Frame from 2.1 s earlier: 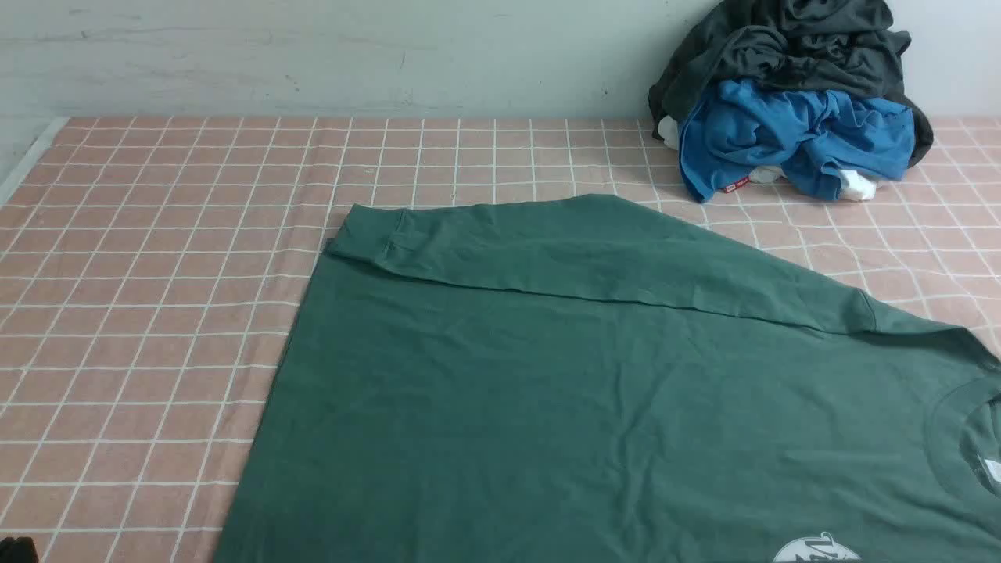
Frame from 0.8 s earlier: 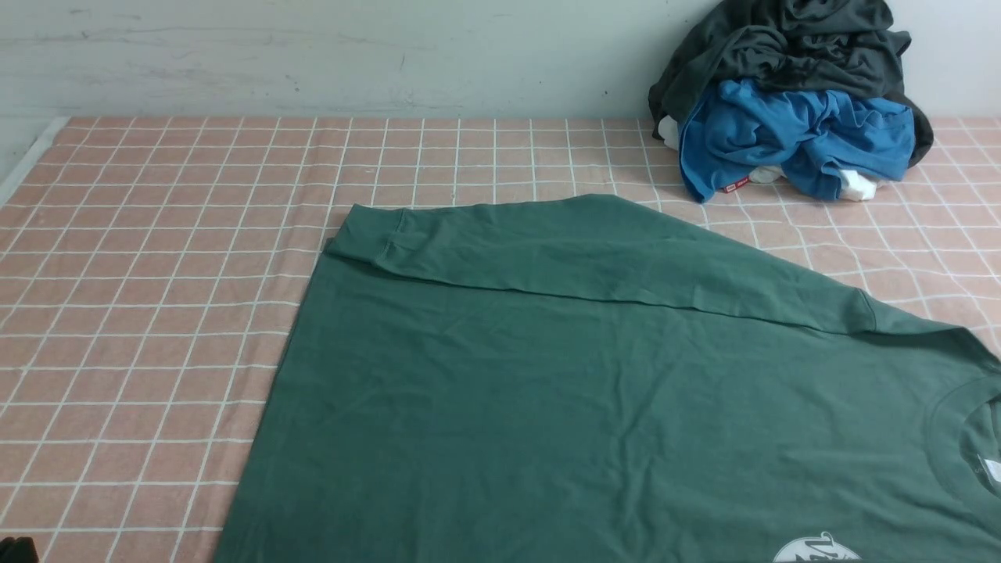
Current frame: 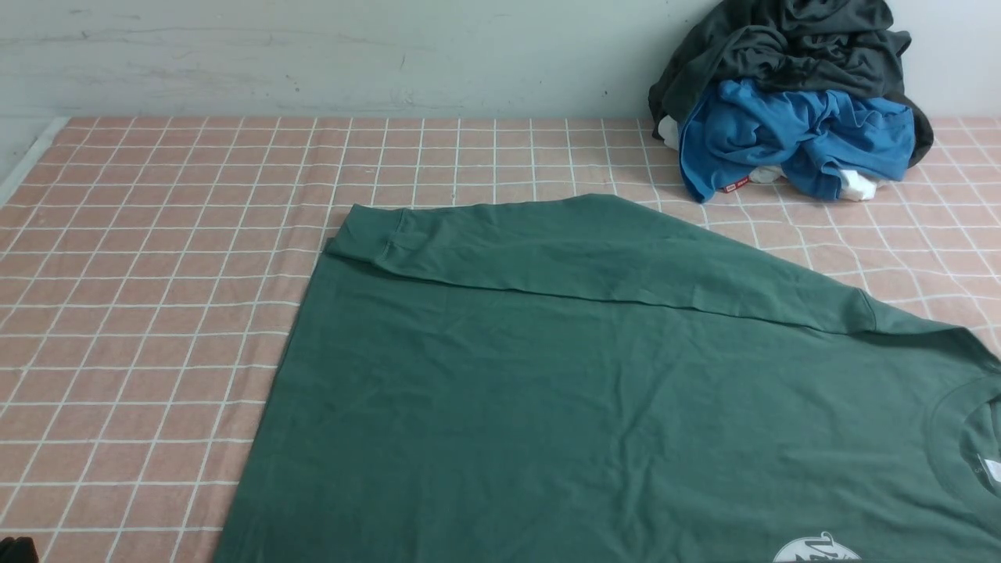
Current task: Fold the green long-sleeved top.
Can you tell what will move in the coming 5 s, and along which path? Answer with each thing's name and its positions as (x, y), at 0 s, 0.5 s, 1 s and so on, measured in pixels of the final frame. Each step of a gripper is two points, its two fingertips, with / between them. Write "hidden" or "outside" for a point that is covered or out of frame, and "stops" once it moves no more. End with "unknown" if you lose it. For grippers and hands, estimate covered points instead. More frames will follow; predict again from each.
robot's left gripper: (24, 560)/(24, 560) (20, 559)/(20, 559) (78, 548)/(78, 548) (91, 522)/(91, 522) (103, 491)/(103, 491) outside outside outside outside (313, 383)/(315, 385) (354, 320)/(356, 322)
robot's right gripper: outside outside outside outside outside (983, 498)/(983, 498) outside outside outside outside (983, 535)/(983, 535)

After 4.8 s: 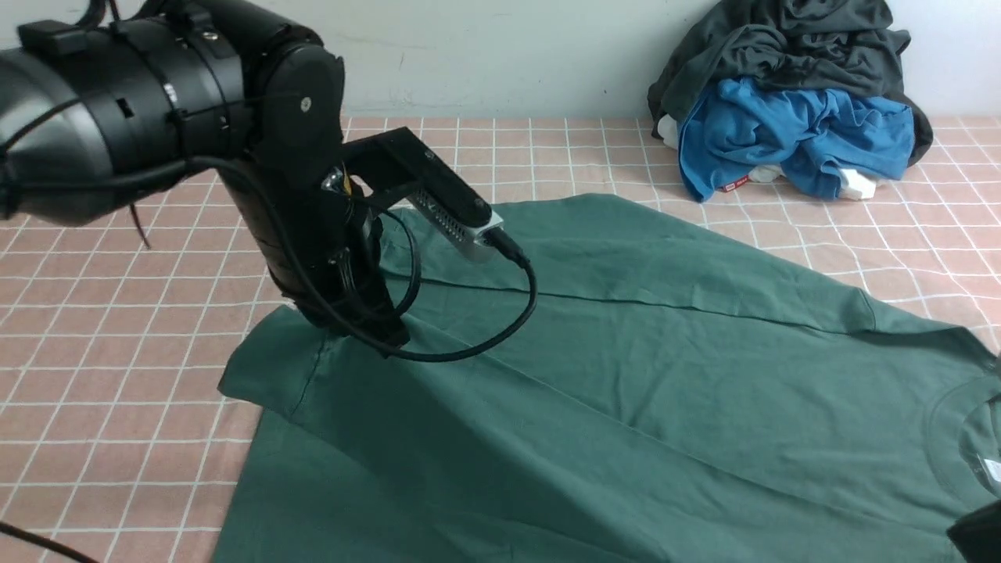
green long-sleeved top: (604, 408) (604, 408) (604, 408) (604, 408) (604, 408) (604, 408) (604, 411) (604, 421) (601, 425) stops
robot's left gripper: (342, 318)/(343, 321) (346, 339)/(353, 347) (304, 271)/(346, 294) (321, 241)/(362, 255) (351, 256)/(391, 263) (372, 258)/(376, 258) (358, 231)/(361, 232) (330, 357)/(334, 358) (297, 483)/(301, 484) (269, 510)/(307, 527) outside
robot's right gripper: (972, 546)/(972, 546) (978, 526)/(978, 526) (927, 476)/(927, 476) (847, 352)/(847, 352) (832, 376)/(832, 376) (832, 377)/(832, 377) (852, 369)/(852, 369) (907, 314)/(907, 314) (896, 329)/(896, 329) (864, 376)/(865, 376) outside

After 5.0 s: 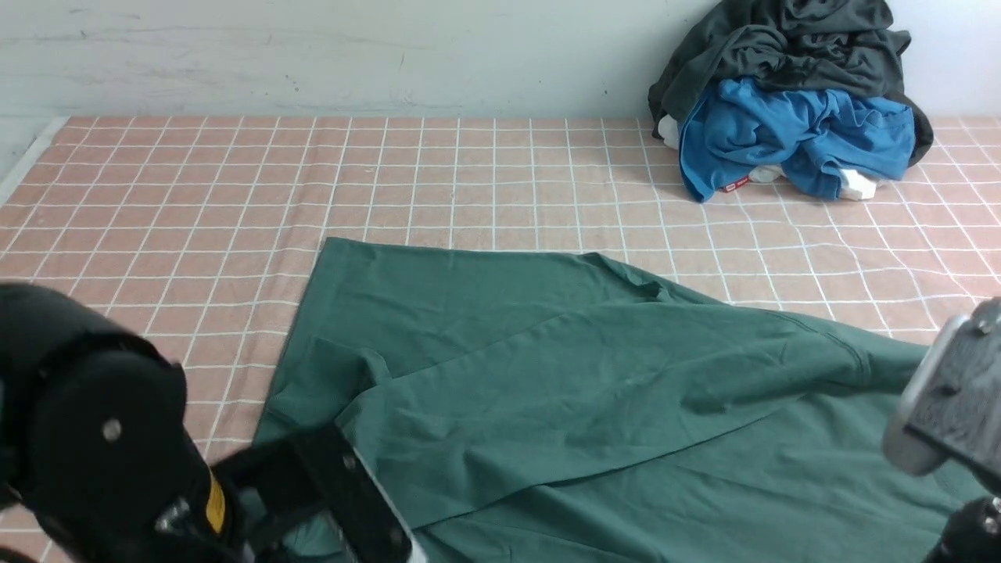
green long-sleeved top: (599, 428) (599, 428) (599, 428) (599, 428) (599, 428) (599, 428) (599, 428) (599, 428) (599, 428) (596, 417) (588, 388)
robot's left gripper: outside outside outside outside outside outside outside outside outside (236, 539)/(237, 542) (280, 311)/(282, 313)
robot's right gripper: outside outside outside outside outside outside outside outside outside (881, 541)/(881, 539) (844, 338)/(845, 336)

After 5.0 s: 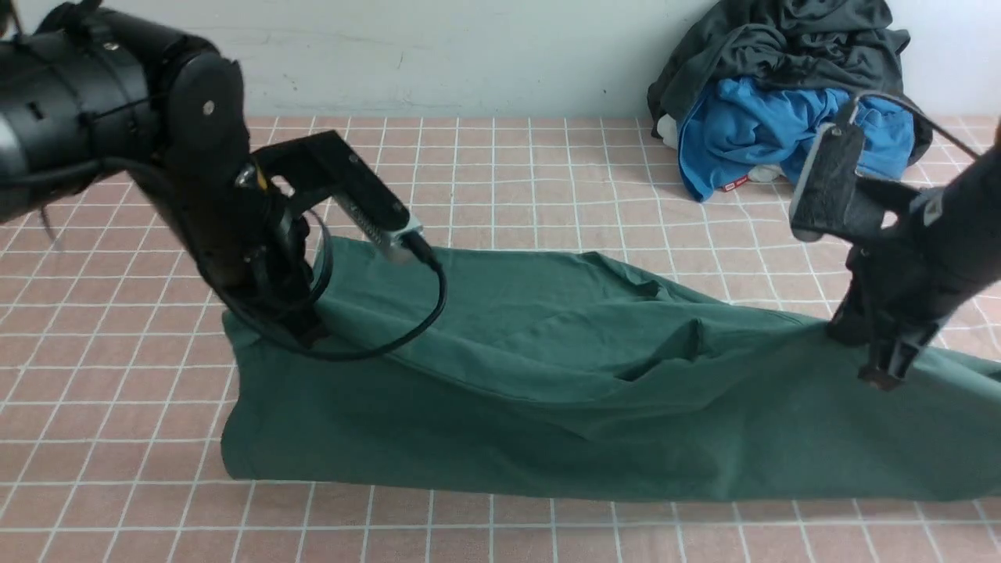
green long-sleeved top: (588, 388) (594, 342) (602, 346) (602, 346) (602, 346) (602, 344) (602, 350) (602, 352) (602, 352) (602, 352) (629, 347)
robot's left gripper: (280, 311)/(282, 313) (305, 215)/(307, 217) (329, 253)/(331, 255) (293, 198)/(334, 217) (353, 208)/(360, 211) (364, 207)/(364, 207) (359, 387)/(359, 387) (356, 429)/(356, 429) (356, 429)/(356, 429) (356, 429)/(356, 429) (341, 359)/(341, 359)
robot's right gripper: (844, 338)/(845, 336) (790, 269)/(790, 267) (763, 283)/(769, 276) (753, 231)/(784, 214) (580, 321)/(602, 307) (596, 233)/(617, 230) (748, 135)/(775, 125) (886, 315)/(917, 308) (980, 403)/outside (960, 412)/outside outside

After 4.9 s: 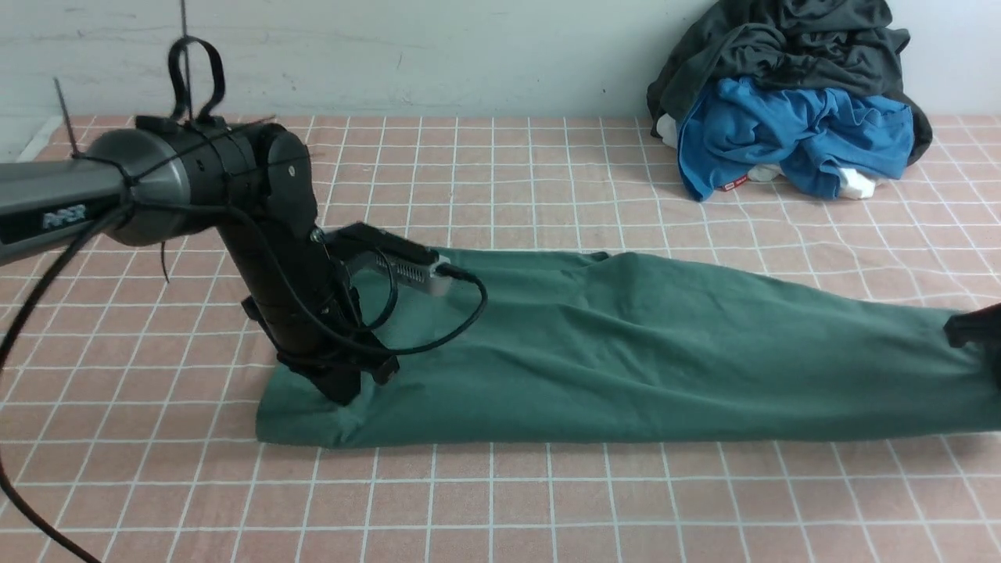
green long-sleeved top: (610, 352) (704, 328) (582, 336) (572, 349) stops
robot's left gripper: (348, 398)/(348, 398) (277, 231)/(277, 231) (194, 216)/(194, 216) (174, 313)/(174, 313) (37, 444)/(37, 444) outside stops
robot's right gripper: outside outside (535, 191)/(541, 188) (417, 288)/(450, 274) (567, 180)/(611, 145) (836, 252)/(837, 252) outside outside outside outside outside

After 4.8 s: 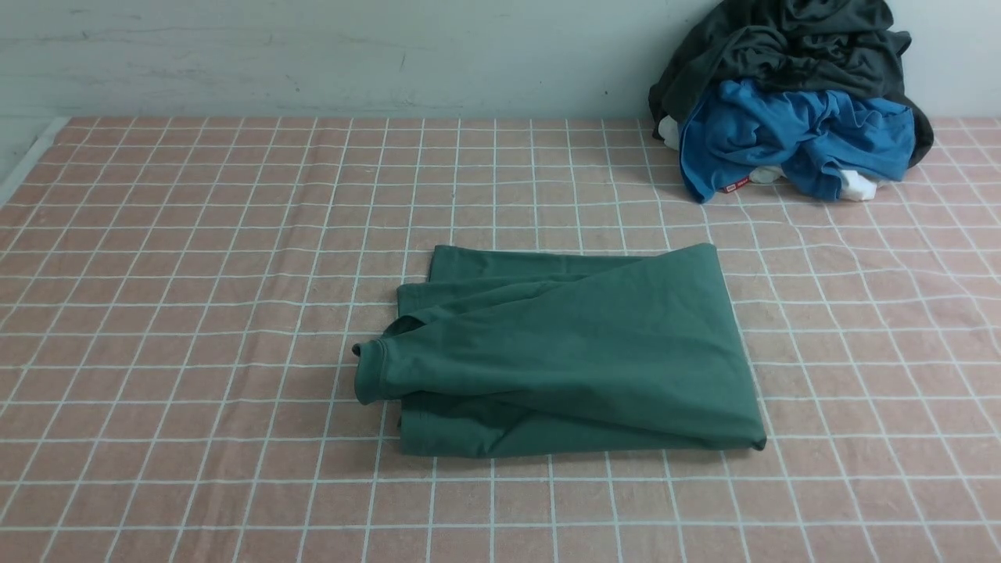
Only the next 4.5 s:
robot's left gripper: outside outside outside outside outside (27, 552)/(27, 552) (21, 561)/(21, 561) outside stops

